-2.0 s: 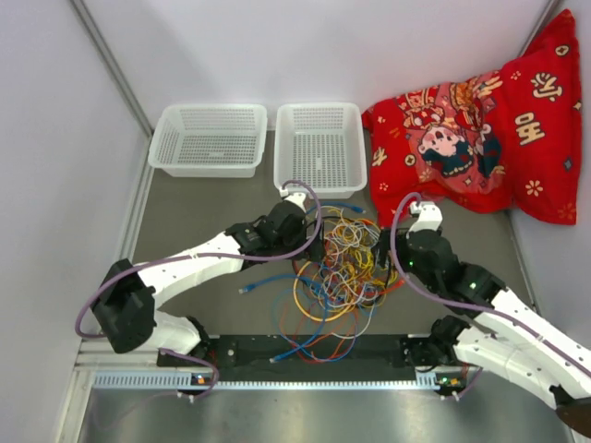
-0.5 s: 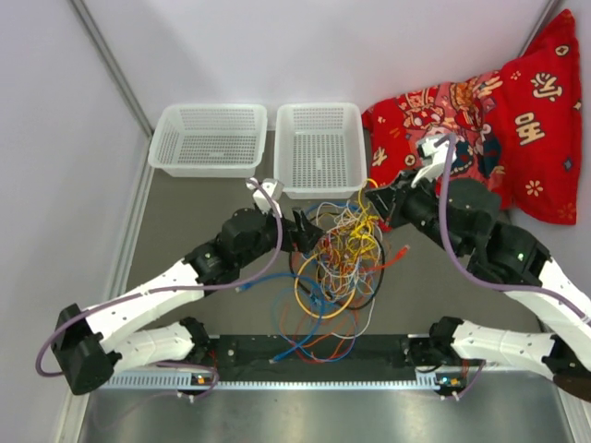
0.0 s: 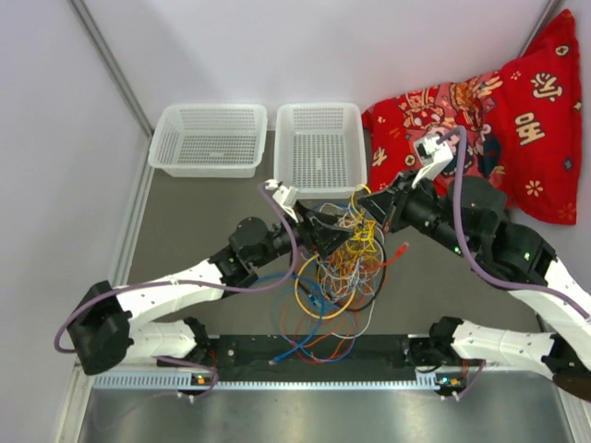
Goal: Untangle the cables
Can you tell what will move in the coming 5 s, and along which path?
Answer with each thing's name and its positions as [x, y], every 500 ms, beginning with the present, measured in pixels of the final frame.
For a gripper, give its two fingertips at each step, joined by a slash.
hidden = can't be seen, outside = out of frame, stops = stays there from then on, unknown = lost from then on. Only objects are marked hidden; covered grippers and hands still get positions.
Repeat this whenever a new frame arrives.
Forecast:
tangle of multicoloured cables: [335, 271] [335, 272] [321, 266] [312, 273] [321, 275] stops
thin dark brown wire: [358, 229] [356, 231] [336, 193] [343, 223] [341, 203] [346, 193] [346, 195] [326, 182] [298, 135] [301, 123] [307, 115]
thin orange-yellow wire: [354, 237] [352, 242] [311, 222] [296, 232] [321, 236] [327, 237] [327, 238] [326, 235] [318, 227] stops
bright yellow cable: [362, 228] [358, 231] [295, 201] [270, 216] [297, 219] [310, 219] [302, 217] stops
robot's left gripper: [338, 219]/[354, 232] [363, 226]/[363, 226] [283, 196]/[283, 196] [247, 209]/[247, 209] [235, 216]/[265, 206] [303, 198]/[328, 213] [346, 204]/[363, 222] [339, 188]/[339, 188] [322, 124]/[322, 124] [323, 97]/[323, 97] [305, 108]/[305, 108]
robot's right gripper: [359, 199]/[359, 199] [356, 205]/[356, 205] [384, 179]/[384, 179] [396, 185]/[396, 185] [383, 173]/[383, 173] [363, 171]/[363, 171] [355, 174]/[355, 174] [353, 193]/[386, 185] [345, 221]/[372, 213] [311, 206]/[335, 198] [320, 168]/[320, 168]

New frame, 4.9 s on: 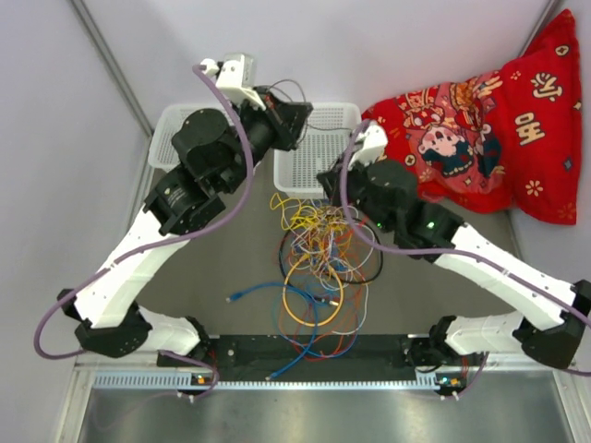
thin dark brown wire: [303, 113] [335, 129] [367, 144] [360, 157] [353, 165] [355, 168] [344, 133] [281, 110] [236, 94] [214, 117] [218, 140]
robot's left gripper: [308, 104]/[308, 104] [247, 153]/[285, 152] [288, 149]/[318, 164] [330, 165]/[347, 189] [360, 194]/[368, 220] [374, 217]/[378, 231] [376, 212]/[376, 212] [295, 88]/[295, 88] [219, 34]/[219, 34] [186, 22]/[186, 22] [200, 73]/[200, 73]
robot's right gripper: [319, 175]/[319, 175] [428, 64]/[428, 64] [366, 106]/[366, 106] [353, 125]/[353, 125] [344, 137]/[344, 137] [345, 139]/[345, 139] [339, 156]/[376, 147] [401, 179]/[437, 180] [372, 203]/[406, 202] [351, 215]/[385, 211] [348, 217]/[382, 214]

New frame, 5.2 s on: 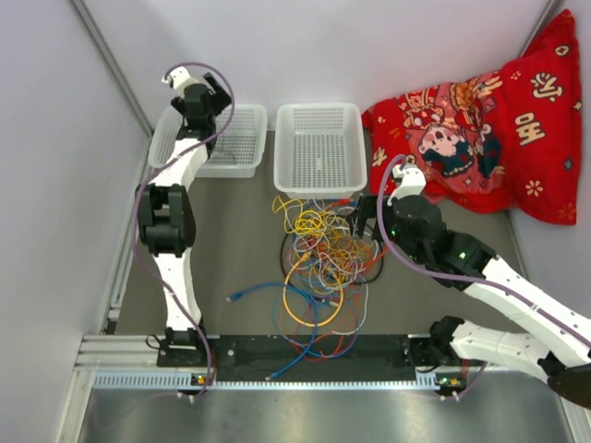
robot's left gripper: [198, 105]/[220, 89] [226, 101]/[257, 89] [191, 98]/[205, 90] [255, 183]/[284, 176] [300, 231]/[327, 231] [315, 251]/[315, 251] [298, 202]/[298, 202] [280, 193]/[280, 193] [278, 202]/[278, 202] [274, 251]/[274, 251] [272, 261]/[272, 261]
robot's right gripper: [349, 216]/[382, 214] [350, 216]/[384, 214] [357, 222]/[390, 223] [350, 227]/[382, 226] [355, 234]/[387, 235] [359, 239]/[390, 241] [358, 238]/[389, 237] [328, 204]/[350, 198] [315, 203]/[336, 198] [320, 211]/[339, 208] [318, 212]/[332, 212]

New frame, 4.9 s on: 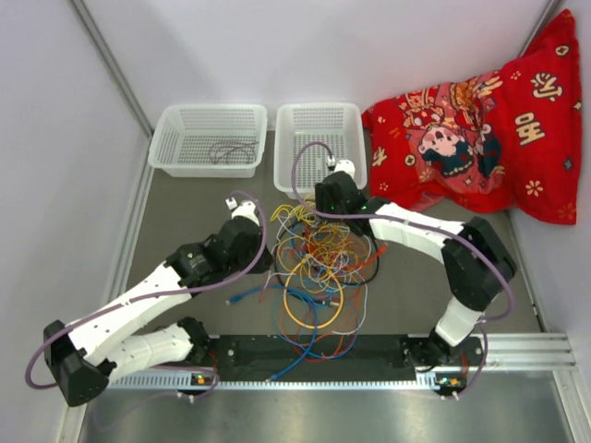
thin orange-yellow wire: [323, 234] [323, 231] [338, 225] [349, 220] [362, 190] [359, 180] [338, 159] [327, 160] stops
bright yellow cable: [300, 216] [305, 212] [335, 220] [349, 229] [350, 229] [350, 230] [349, 229] [349, 229] [349, 229] [349, 229] [346, 217]
robot's left gripper: [273, 260]/[273, 260] [266, 261]/[266, 261] [240, 235]/[274, 234] [287, 210]/[315, 217] [325, 193]/[346, 206] [316, 185]/[342, 190] [253, 235]/[283, 230] [244, 241]/[275, 236] [251, 243]/[282, 240] [260, 252]/[290, 251] [260, 252]/[290, 250]
robot's right gripper: [318, 211]/[335, 210] [330, 210]/[330, 210] [359, 215]/[359, 215] [367, 194]/[367, 194] [388, 162]/[388, 162] [378, 170]/[378, 170] [344, 132]/[344, 132] [323, 104]/[339, 106] [346, 167]/[369, 171] [358, 226]/[373, 228] [364, 219]/[364, 219]

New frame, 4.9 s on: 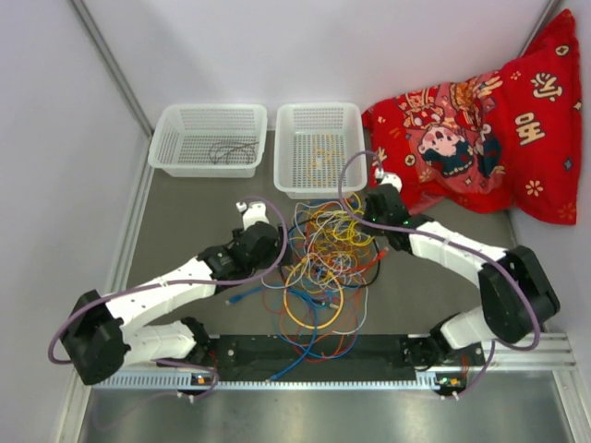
bright yellow cable: [347, 226] [335, 151] [343, 164] [331, 191] [331, 193] [329, 181] [327, 168] [325, 155] [306, 160] [318, 151] [324, 154]
robot's left gripper: [261, 253]/[290, 251] [249, 228]/[279, 225] [252, 188]/[280, 193] [286, 166]/[312, 178] [298, 180]/[322, 193] [315, 202]/[315, 202] [298, 146]/[298, 146] [304, 115]/[304, 115] [306, 119]/[306, 119] [310, 123]/[310, 123] [318, 137]/[318, 137]
robot's right gripper: [363, 223]/[363, 223] [364, 151]/[364, 151] [360, 148]/[360, 148] [342, 181]/[342, 181] [345, 183]/[345, 183] [347, 183]/[347, 183] [354, 195]/[375, 187] [338, 195]/[356, 187] [334, 180]/[350, 171] [313, 172]/[331, 164] [334, 157]/[340, 157]

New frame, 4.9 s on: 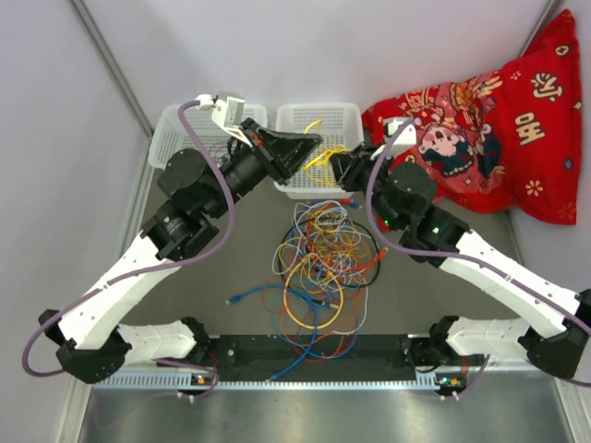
bright yellow cable: [325, 154] [316, 147] [299, 129] [294, 124] [284, 126] [279, 127] [280, 127] [263, 145] [237, 143] [275, 134] [338, 122]
robot's left gripper: [319, 137]/[319, 137] [272, 102]/[272, 102] [231, 71]/[231, 71] [213, 54]/[213, 54] [189, 31]/[189, 31] [178, 18]/[178, 18] [173, 14]/[173, 14] outside [143, 2]/[143, 2] [270, 28]/[270, 28] [308, 40]/[308, 40]
robot's right gripper: [331, 154]/[336, 154] [370, 182]/[384, 185] [384, 193]/[400, 198] [387, 200]/[402, 206] [387, 210]/[411, 222] [390, 210]/[415, 223] [406, 224]/[406, 224] [411, 253]/[411, 253] [400, 230]/[413, 244] [392, 170]/[408, 178] [349, 180]/[366, 173]

